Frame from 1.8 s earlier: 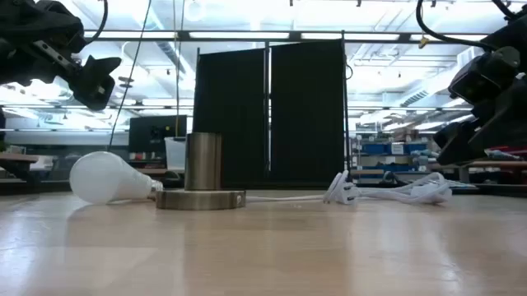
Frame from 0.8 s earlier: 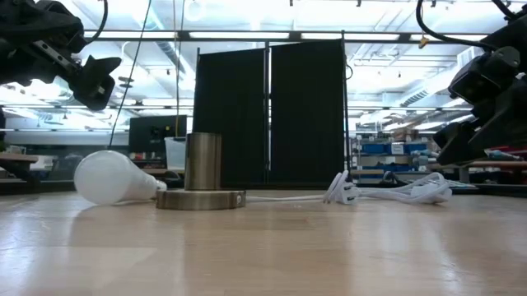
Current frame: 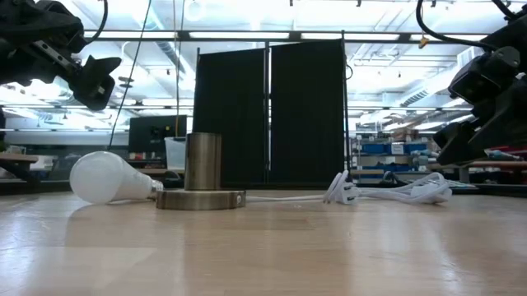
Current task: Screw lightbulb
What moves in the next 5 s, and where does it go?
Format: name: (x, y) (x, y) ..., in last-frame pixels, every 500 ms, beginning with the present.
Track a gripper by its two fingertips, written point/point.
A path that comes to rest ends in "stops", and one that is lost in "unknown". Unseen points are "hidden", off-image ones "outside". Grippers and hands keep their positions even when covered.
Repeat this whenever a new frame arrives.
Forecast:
robot's left gripper: (116, 72)/(75, 35) (115, 72)/(75, 35) (116, 72)/(75, 35) (117, 70)/(77, 33) (112, 15)/outside (116, 15)/outside (116, 16)/outside (122, 20)/outside (145, 27)/outside (132, 16)/outside (103, 21)/outside
robot's right gripper: (471, 147)/(439, 162) (471, 147)/(439, 162) (471, 147)/(439, 162) (471, 147)/(439, 162) (461, 150)/(432, 161) (451, 149)/(420, 149) (409, 49)/(391, 74) (402, 32)/(387, 61) outside/(328, 20) (250, 2)/(250, 18) (194, 7)/(201, 22)

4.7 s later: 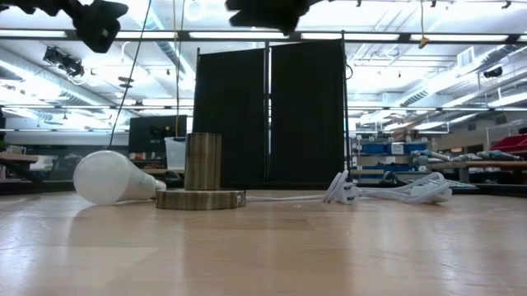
white light bulb: (113, 178) (112, 178) (110, 178) (112, 178) (114, 178) (113, 178) (119, 178) (120, 178) (122, 178) (124, 178) (127, 177)
robot's left gripper: (123, 17)/outside (94, 40)/outside outside outside (83, 78)/(52, 37) (98, 153)/(85, 135) (120, 159)/(121, 152) (123, 177)/(127, 173) (119, 193)/(125, 196) (128, 193)/(133, 201) (133, 192)/(139, 197)
robot's right gripper: (224, 7)/(227, 22) (181, 11)/(188, 25) (157, 28)/(164, 41) (147, 45)/(155, 56) (211, 41)/(216, 50) (264, 65)/(266, 68) (297, 81)/(301, 85) (292, 99)/(298, 101) (288, 96)/(293, 98) (283, 85)/(290, 93) (284, 84)/(291, 94)

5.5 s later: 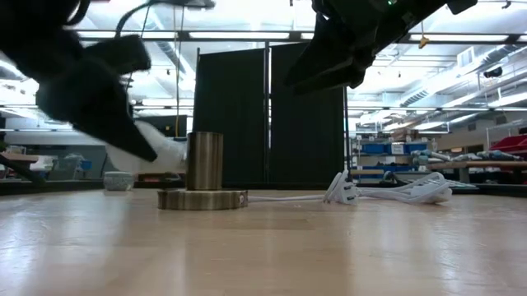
white light bulb: (146, 150) (148, 111) (161, 44) (184, 74) (192, 74) (199, 69) (209, 67) (204, 64) (199, 85) (200, 103) (202, 95)
robot's left gripper: (156, 164)/(157, 167) (157, 124)/(150, 131) (175, 68)/(161, 63) (198, 97)/(182, 93) (205, 87)/(190, 82) (215, 82)/(201, 76) (225, 80)/(215, 75) (222, 81)/(209, 71) (217, 99)/(204, 95) (218, 127)/(201, 127) (218, 127)/(200, 125)
robot's right gripper: (284, 84)/(291, 94) (284, 82)/(292, 93) (284, 74)/(290, 89) (257, 70)/(267, 92) (227, 86)/(242, 102) (227, 88)/(243, 104) (228, 102)/(243, 115) (225, 104)/(237, 118) (225, 105)/(235, 117) (230, 118)/(240, 129) (231, 122)/(240, 132)

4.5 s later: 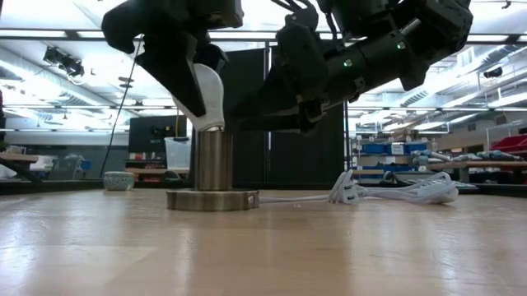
white light bulb: (200, 103) (202, 95) (204, 86) (207, 81) (207, 81) (207, 90) (205, 92) (196, 95) stops
robot's left gripper: (218, 127)/(201, 127) (218, 127)/(200, 125) (227, 116)/(209, 111) (232, 112)/(211, 106) (234, 110)/(213, 105) (235, 122)/(214, 119) (231, 132)/(212, 133) (233, 125)/(213, 125) (240, 108)/(221, 105) (231, 70)/(211, 58) (172, 60)/(148, 60)
robot's right gripper: (230, 118)/(240, 129) (231, 122)/(240, 132) (242, 119)/(252, 125) (265, 100)/(269, 113) (232, 129)/(235, 143) (218, 131)/(223, 144) (218, 133)/(223, 145) (218, 133)/(223, 145) (217, 134)/(223, 146) (220, 143)/(226, 153) (222, 149)/(228, 158)

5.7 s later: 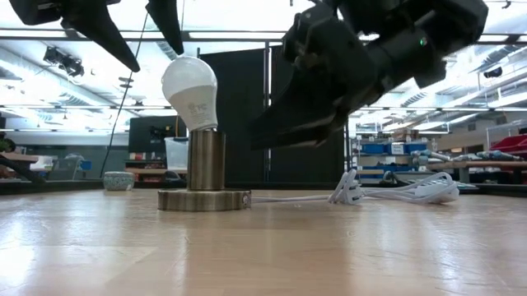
robot's left gripper: (180, 64)/(141, 83) (163, 53)/(127, 67) (137, 47)/(110, 49) (108, 70)/(81, 70) (85, 99)/(62, 98) (92, 110)/(72, 105) (124, 114)/(114, 108) (136, 108)/(130, 104) (157, 108)/(151, 104) (174, 117)/(170, 113) (178, 111)/(173, 107)
robot's right gripper: (247, 134)/(250, 146) (281, 110)/(283, 123) (287, 106)/(289, 119) (282, 86)/(285, 98) (260, 34)/(264, 52) outside/(248, 18) outside/(248, 19) (243, 0)/(248, 21) outside/(249, 21) (246, 4)/(251, 25) (246, 4)/(251, 25)

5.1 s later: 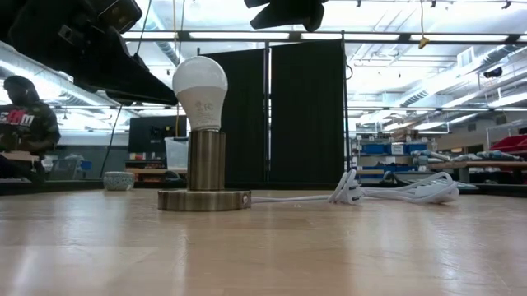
robot's left gripper: (178, 110)/(174, 106) (182, 107)/(178, 102) (169, 127)/(163, 123) (170, 148)/(159, 144) (153, 147)/(146, 140) (168, 158)/(162, 154) (184, 169)/(185, 169) (198, 168)/(201, 166) (210, 175)/(216, 177) stops
robot's right gripper: (246, 4)/(251, 25) (246, 3)/(251, 24) (252, 16)/(256, 35) (261, 18)/(263, 35) (257, 14)/(261, 33) (253, 12)/(258, 31) (254, 13)/(259, 32) (252, 3)/(253, 24) (257, 30)/(255, 47) (231, 42)/(232, 58) (210, 87)/(218, 102)

